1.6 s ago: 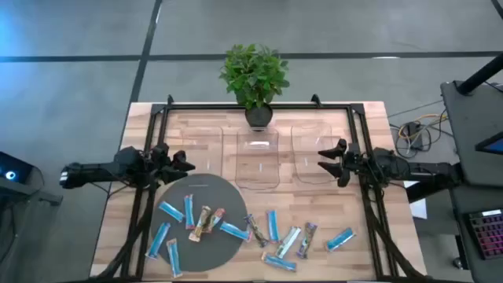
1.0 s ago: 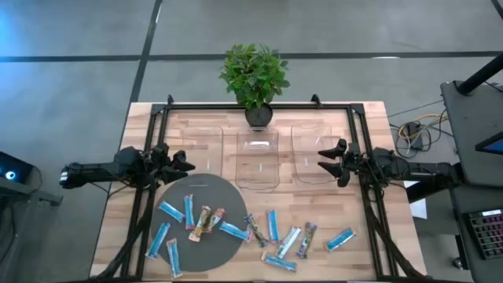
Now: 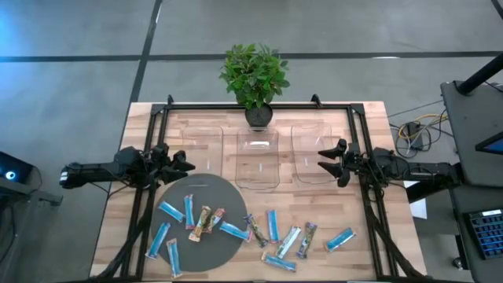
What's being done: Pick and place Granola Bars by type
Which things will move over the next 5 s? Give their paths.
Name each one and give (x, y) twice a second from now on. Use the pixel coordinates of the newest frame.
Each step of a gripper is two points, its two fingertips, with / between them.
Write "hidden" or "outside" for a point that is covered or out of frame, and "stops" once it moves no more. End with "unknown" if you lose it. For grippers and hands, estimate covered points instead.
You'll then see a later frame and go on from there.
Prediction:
blue and gold granola bar: (340, 239) (340, 239) (340, 239) (340, 239) (340, 239) (340, 239) (340, 239) hidden hidden hidden (315, 191)
robot's right gripper: (318, 163)/(318, 154) (318, 160)/(318, 150) (321, 148)/(320, 145) (328, 136)/(323, 138) (310, 157)/(312, 153) (335, 208)/(339, 196) (347, 239)/(345, 221) (339, 252)/(334, 234) (341, 246)/(337, 232) (338, 242)/(337, 236) (314, 208)/(316, 207)

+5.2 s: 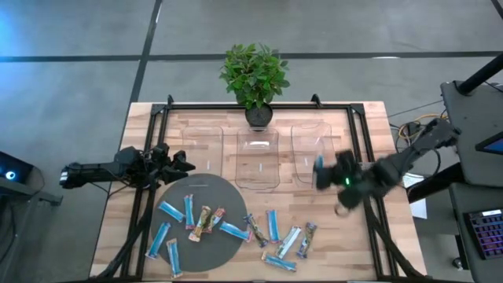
blue and gold granola bar: (317, 171) (316, 148) stops
dark blue and brown granola bar: (307, 240) (307, 240) (307, 240) (307, 240) (307, 240) (307, 240) (307, 240) (307, 240) hidden hidden (262, 162)
robot's left gripper: (195, 168)/(189, 174) (195, 168)/(189, 174) (195, 157)/(190, 162) (190, 142)/(184, 140) (187, 146)/(178, 146) (197, 153)/(190, 153) (200, 162)/(194, 163) (201, 168)/(195, 169) stops
robot's right gripper: (314, 167)/(316, 166) (313, 151)/(320, 150) (307, 147)/(318, 143) (304, 149)/(314, 144) (308, 180)/(316, 174) (317, 215)/(328, 211) (304, 239)/(316, 237) (302, 239)/(315, 240) (309, 238)/(315, 238) (279, 193)/(281, 193) (255, 161)/(261, 158)

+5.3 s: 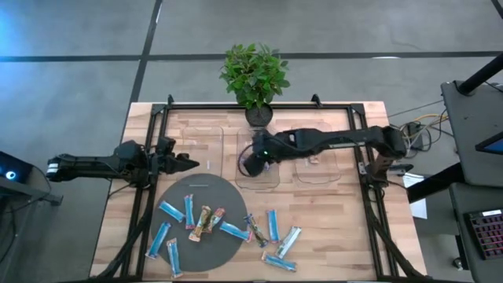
red and brown granola bar: (214, 220) (214, 220) (214, 220) (214, 220) (214, 220) (214, 220) (214, 220) (215, 221) (216, 216) (206, 177) (205, 151)
robot's left gripper: (203, 164)/(197, 165) (204, 155)/(200, 155) (202, 184)/(205, 191) (211, 217)/(216, 224) (213, 221)/(219, 228) (206, 220)/(214, 225) (215, 216)/(223, 221) (216, 217)/(224, 221) (221, 220)/(223, 222) (201, 160)/(204, 161) (197, 150)/(205, 152)
robot's right gripper: (249, 159)/(258, 152) (276, 168)/(285, 158) (286, 169)/(295, 159) (288, 146)/(295, 135) (285, 138)/(290, 126) (286, 140)/(291, 128) (287, 142)/(292, 129) (287, 143)/(293, 130) (287, 143)/(292, 130) (283, 141)/(287, 128) (284, 138)/(290, 125)

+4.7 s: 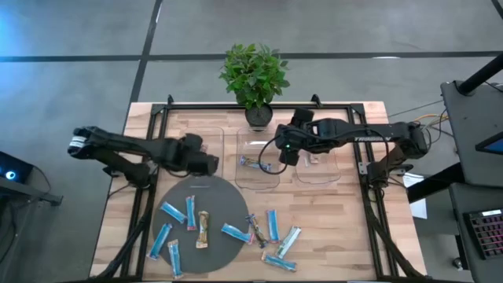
red and brown granola bar: (199, 154) (210, 149) stops
pale blue granola bar: (288, 242) (288, 242) (288, 242) (288, 242) hidden hidden hidden hidden hidden (280, 193) (307, 166)
robot's left gripper: (200, 154)/(203, 155) (203, 160)/(211, 165) (198, 205)/(204, 212) (193, 212)/(198, 219) (193, 198)/(196, 206) (190, 198)/(192, 206) (190, 203)/(193, 211) (191, 203)/(193, 211) (191, 203)/(194, 211) stops
robot's right gripper: (283, 139)/(288, 126) (284, 138)/(290, 126) (281, 162)/(285, 149) (294, 178)/(300, 167) (284, 203)/(294, 195) (297, 235)/(298, 221) (298, 245)/(291, 233) (294, 246)/(288, 236) (293, 244)/(292, 240) (275, 197)/(276, 195) (324, 156)/(327, 156)

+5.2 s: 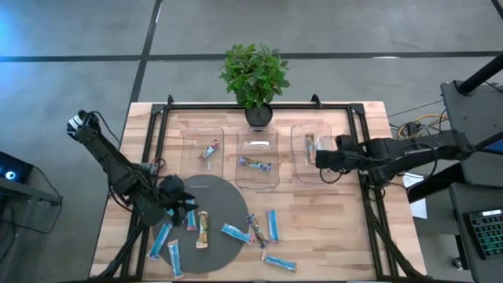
pale blue granola bar: (317, 155) (313, 170) (313, 171) (313, 171) (313, 171) (313, 171) (313, 171) hidden hidden (313, 171) (313, 171)
blue granola bar: (279, 262) (279, 262) (279, 262) (279, 262) (279, 261) (286, 245) (307, 202) hidden hidden (308, 169) (308, 169)
robot's left gripper: (196, 199)/(198, 206) (197, 195)/(201, 202) (196, 199)/(199, 206) (195, 203)/(197, 210) (192, 207)/(194, 215) (191, 207)/(193, 215) (194, 202)/(197, 209) (195, 203)/(198, 210) (193, 214)/(194, 223) (193, 222)/(200, 225) (200, 229)/(208, 231)
robot's right gripper: (322, 160)/(327, 160) (300, 177)/(308, 172) (292, 224)/(296, 213) (293, 261)/(293, 247) (282, 267)/(283, 254) (287, 252)/(288, 248) (314, 177)/(318, 176) (308, 161)/(316, 161) (285, 188)/(291, 180) (284, 191)/(292, 185) (289, 168)/(296, 161)

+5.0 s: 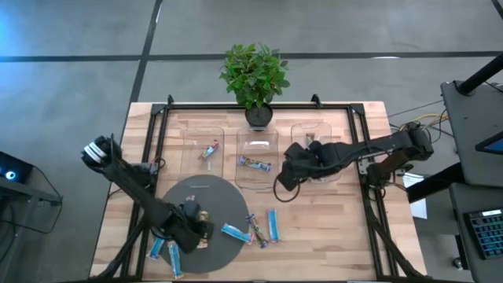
gold granola bar: (203, 230) (202, 228) (207, 222) (234, 210) (258, 199) (263, 191) (263, 188) stops
robot's left gripper: (200, 229)/(208, 231) (200, 226)/(208, 227) (205, 221)/(207, 222) (236, 210)/(237, 211) (262, 196)/(263, 198) (265, 186)/(265, 188) stops
robot's right gripper: (289, 168)/(296, 161) (290, 162)/(296, 153) (292, 156)/(298, 147) (300, 166)/(306, 158) (304, 196)/(307, 188) (286, 189)/(292, 185) (274, 185)/(282, 181) (264, 186)/(272, 181) (263, 190)/(271, 186) (265, 188)/(271, 184) (267, 186)/(269, 184)

